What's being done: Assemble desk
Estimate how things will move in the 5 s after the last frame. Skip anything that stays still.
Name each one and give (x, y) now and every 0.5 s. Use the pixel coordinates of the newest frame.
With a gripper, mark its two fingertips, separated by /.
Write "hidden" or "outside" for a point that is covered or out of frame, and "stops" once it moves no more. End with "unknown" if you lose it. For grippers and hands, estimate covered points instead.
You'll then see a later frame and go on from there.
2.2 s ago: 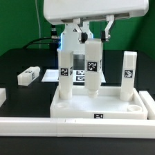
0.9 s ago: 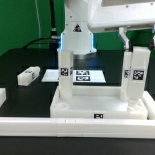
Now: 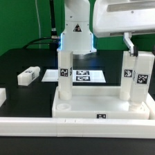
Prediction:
white desk leg: (142, 80) (142, 84) (142, 85) (143, 85) (143, 85) (143, 85) (143, 85) (143, 84) stops
white desk top: (99, 105) (99, 105) (100, 105) (100, 105) (100, 105) (100, 105) (100, 105) (100, 105) (101, 105) (101, 105) (102, 105)
gripper: (138, 55)/(153, 54) (138, 61)/(153, 61) (137, 62)/outside (128, 61)/outside (130, 48)/outside (130, 56)/outside (131, 65)/outside (133, 67)/outside (136, 67)/(151, 67) (135, 67)/(150, 68) (138, 66)/(149, 68)

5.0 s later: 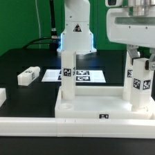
gripper: (138, 66)/(149, 68) (139, 66)/(148, 69) (133, 65)/outside (131, 67)/outside (129, 68)/outside (129, 69)/outside (137, 69)/(151, 69) (136, 68)/(151, 69) (136, 68)/(149, 70) (142, 68)/(150, 71) (142, 67)/(150, 72)

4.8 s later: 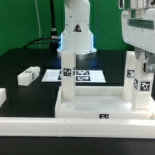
gripper: (143, 68)/(149, 71) (138, 66)/outside (133, 68)/outside (130, 68)/outside (127, 69)/outside (136, 70)/(150, 70) (136, 69)/(151, 70) (135, 69)/(148, 71) (137, 69)/(146, 71) (137, 68)/(148, 72) (131, 69)/outside

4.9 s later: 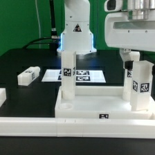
gripper: (131, 69)/outside (129, 70)/outside (128, 71)/outside (133, 71)/(154, 71) (136, 71)/(150, 71) (135, 71)/(149, 72) (136, 70)/(148, 72) (140, 70)/(147, 72) (135, 69)/(153, 74) (134, 69)/(153, 74) (132, 69)/(154, 74)

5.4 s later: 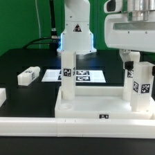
gripper: (131, 70)/outside (129, 70)/outside (128, 72)/outside (130, 72)/outside (138, 72)/(151, 72) (136, 72)/(150, 72) (136, 71)/(149, 73) (138, 71)/(148, 73) (135, 70)/(152, 74) (128, 70)/outside (127, 72)/outside

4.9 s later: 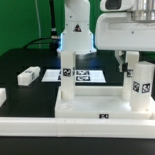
white desk leg: (142, 87) (142, 87) (141, 87) (139, 87) (138, 87) (136, 86) (134, 85) (132, 84) (132, 83) stops
white desk top: (102, 105) (102, 105) (101, 104) (99, 104) (99, 104) (98, 103) (96, 102) (95, 102) (94, 101) stops
gripper: (127, 71)/outside (126, 73)/outside (127, 73)/(154, 72) (134, 73)/(147, 73) (133, 73)/(147, 73) (125, 72)/(140, 74) (117, 71)/(136, 74) (109, 57)/(138, 60) (78, 51)/(106, 53) (69, 51)/(97, 53) (20, 54)/(45, 56)

